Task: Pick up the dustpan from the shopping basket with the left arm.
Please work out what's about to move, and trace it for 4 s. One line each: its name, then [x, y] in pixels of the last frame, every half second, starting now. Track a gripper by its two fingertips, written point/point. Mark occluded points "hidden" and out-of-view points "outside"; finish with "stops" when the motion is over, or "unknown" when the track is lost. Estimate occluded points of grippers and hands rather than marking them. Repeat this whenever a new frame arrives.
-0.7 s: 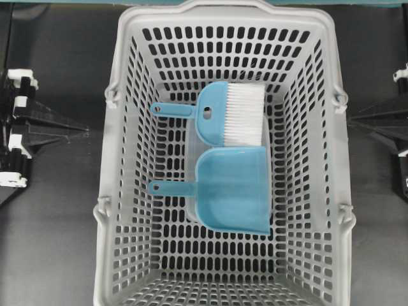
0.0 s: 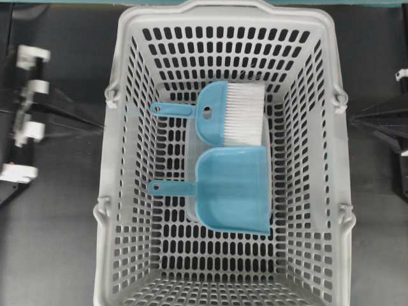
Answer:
blue dustpan: [223, 189] [223, 189] [223, 189] [223, 189] [223, 189] [226, 180] [233, 164] [235, 157] [235, 156]
left gripper: [104, 126]/[104, 130] [142, 130]/[141, 154] [180, 134]/[178, 178] [181, 156]/[179, 195] [179, 174]/[178, 195] [175, 170]/[174, 183] [170, 152]/[169, 166] [168, 144]/[167, 159] [168, 143]/[167, 158]
right gripper: [349, 119]/[349, 123] [349, 119]/[349, 123] [349, 119]/[349, 123] [349, 120]/[349, 124] [350, 120]/[350, 125] [352, 121]/[352, 125] [357, 121]/[357, 125] stops

